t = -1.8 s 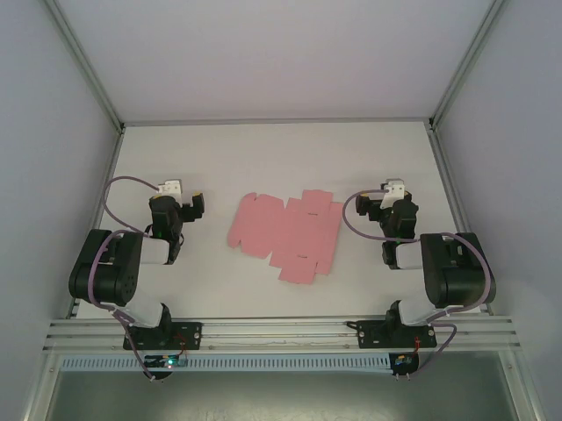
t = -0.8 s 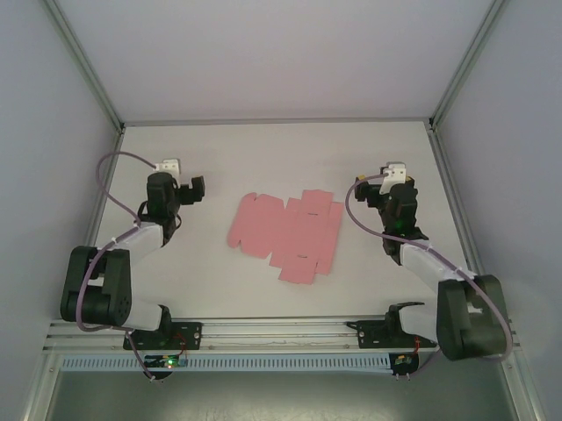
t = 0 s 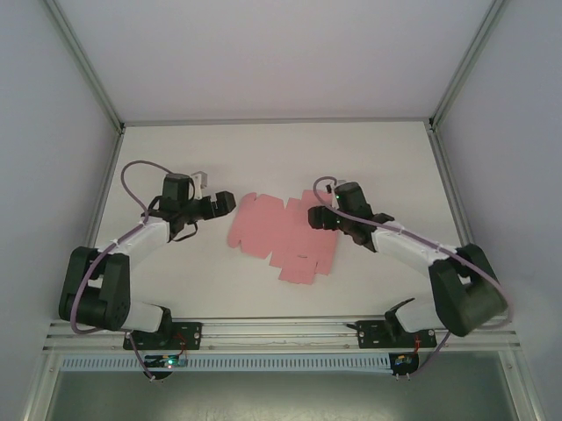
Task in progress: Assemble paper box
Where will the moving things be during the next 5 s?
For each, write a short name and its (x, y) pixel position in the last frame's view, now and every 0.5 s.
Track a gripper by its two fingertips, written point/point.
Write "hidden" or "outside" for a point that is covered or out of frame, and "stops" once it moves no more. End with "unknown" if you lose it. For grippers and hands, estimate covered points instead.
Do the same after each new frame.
pink paper box: (289, 233) (289, 233) (297, 234) (298, 226) (292, 204) (288, 189) (283, 180) (272, 215) (283, 231) (285, 246) (281, 242)
robot's left gripper: (210, 203)/(233, 197) (230, 218)/(252, 212) (251, 216)/(264, 212) (260, 208)/(260, 208) (252, 190)/(253, 190) (244, 182)/(245, 182) (237, 183)/(237, 183) (189, 195)/(214, 190) (197, 197)/(223, 189) (203, 205)/(228, 195) (220, 205)/(241, 196)
robot's right gripper: (313, 211)/(335, 209) (306, 215)/(327, 213) (304, 218)/(324, 215) (311, 209)/(334, 207) (326, 214)/(345, 214) (325, 206)/(340, 204) (327, 187)/(327, 187) (315, 204)/(315, 204) (307, 202)/(307, 202) (298, 208)/(298, 208) (294, 204)/(294, 203)

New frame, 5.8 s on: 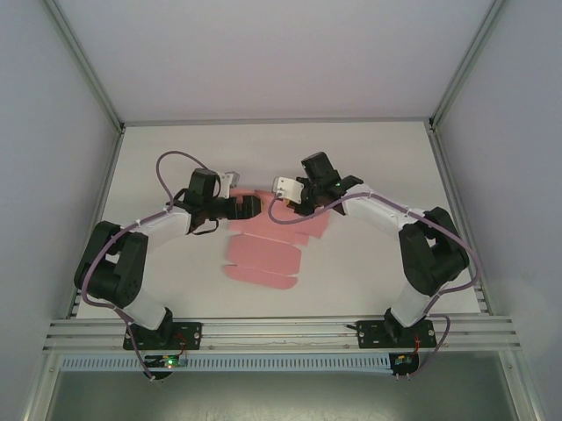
pink paper box: (273, 235) (274, 237) (275, 229) (275, 223) (274, 224) (279, 225) (282, 231) (284, 238) (283, 237) (283, 230) (286, 230)
robot's left gripper: (240, 204)/(262, 203) (240, 204)/(262, 202) (206, 200)/(234, 196) (192, 216)/(220, 208) (216, 208)/(239, 202) (230, 207)/(253, 205) (227, 210)/(253, 211) (229, 207)/(257, 216) (224, 213)/(253, 221) (204, 203)/(236, 209) (179, 194)/(209, 186)
robot's right gripper: (287, 200)/(287, 199) (285, 200)/(285, 199) (291, 195)/(291, 194) (301, 190)/(301, 190) (302, 193)/(302, 193) (303, 193)/(303, 193) (299, 197)/(300, 197) (295, 206)/(295, 205) (292, 206)/(292, 205) (300, 198)/(300, 198) (299, 201)/(299, 201)

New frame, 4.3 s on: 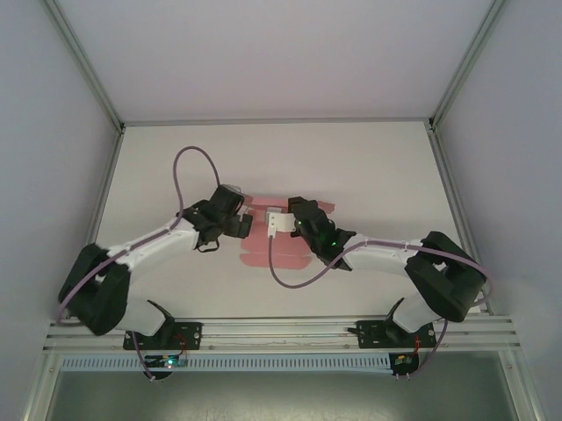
pink paper box: (281, 230) (286, 230) (286, 231) (289, 232) (289, 234) (289, 233) (291, 226) (296, 217) (296, 223) (295, 243) (289, 237)
robot's left gripper: (214, 210)/(245, 217) (185, 203)/(217, 199) (208, 184)/(235, 179) (242, 204)/(255, 206) (252, 214)/(263, 218) (255, 210)/(267, 217) (264, 202)/(274, 207) (259, 199)/(273, 205) (231, 184)/(258, 193) (200, 198)/(228, 194) (228, 202)/(252, 204)
robot's right gripper: (291, 200)/(291, 199) (300, 200)/(300, 200) (299, 201)/(299, 201) (299, 199)/(299, 199) (300, 202)/(300, 202) (299, 204)/(299, 203) (305, 202)/(305, 202) (299, 206)/(299, 206) (308, 190)/(308, 190) (307, 207)/(307, 207) (302, 199)/(302, 199)

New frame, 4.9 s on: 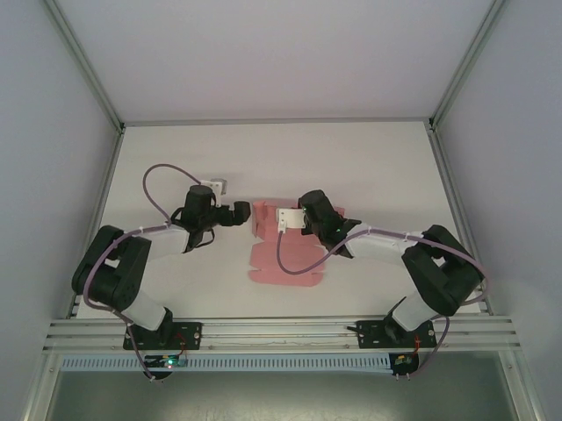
pink paper box: (289, 239) (290, 227) stops
robot's left gripper: (222, 202)/(247, 202) (253, 204)/(267, 210) (264, 199)/(274, 205) (264, 201)/(274, 207) (232, 194)/(255, 200) (250, 200)/(260, 204) (268, 202)/(275, 208) (268, 202)/(275, 206) (271, 198)/(273, 199) (269, 199)/(270, 199) (265, 202)/(268, 202)

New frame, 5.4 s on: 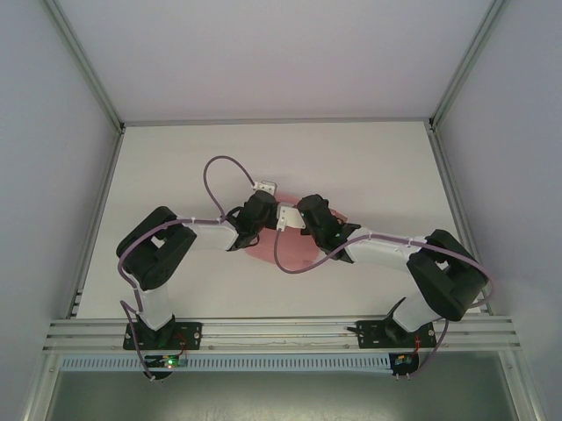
pink paper box: (289, 229) (277, 226) (265, 223) (259, 221) (261, 216) (265, 206) (264, 202) (265, 204) (265, 208) (262, 208) (258, 216)
robot's left gripper: (269, 201)/(271, 202) (255, 200)/(257, 200) (236, 197)/(238, 197) (234, 194)/(236, 194) (237, 193)/(238, 193) (239, 187)/(241, 187) (235, 183)/(237, 183) (236, 182)/(237, 182) (240, 186)/(241, 186) (240, 186)/(241, 186) (238, 190)/(239, 190)
robot's right gripper: (305, 202)/(305, 202) (305, 207)/(308, 195) (299, 192)/(327, 162) (289, 187)/(316, 164) (276, 185)/(301, 164) (279, 176)/(306, 161) (307, 195)/(337, 183) (315, 198)/(344, 188) (301, 189)/(328, 176) (291, 189)/(318, 172) (289, 193)/(312, 170)

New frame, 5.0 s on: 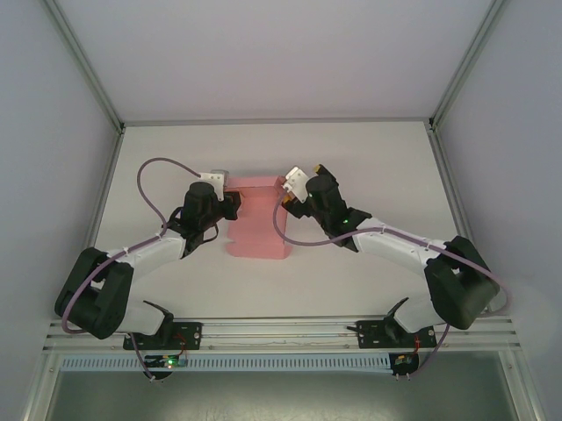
pink paper box: (258, 216) (263, 215) (262, 214) (261, 215) (257, 213) (254, 206) (253, 196) (252, 188) (258, 197) (262, 215) (262, 217)
robot's left gripper: (238, 190)/(239, 190) (240, 190)/(241, 190) (240, 187)/(242, 188) (241, 188)/(242, 188) (240, 190)/(241, 190) (224, 186)/(226, 186) (221, 180)/(223, 179) (220, 172)/(221, 171) (225, 174)/(227, 174) (239, 187)/(240, 187) (242, 188)/(244, 188)
robot's right gripper: (289, 193)/(312, 170) (308, 194)/(337, 174) (340, 176)/(369, 163) (299, 201)/(311, 182) (280, 203)/(292, 185) (291, 198)/(312, 190) (279, 197)/(285, 195) (281, 186)/(281, 186) (312, 177)/(328, 175) (308, 188)/(322, 176) (288, 200)/(295, 188)

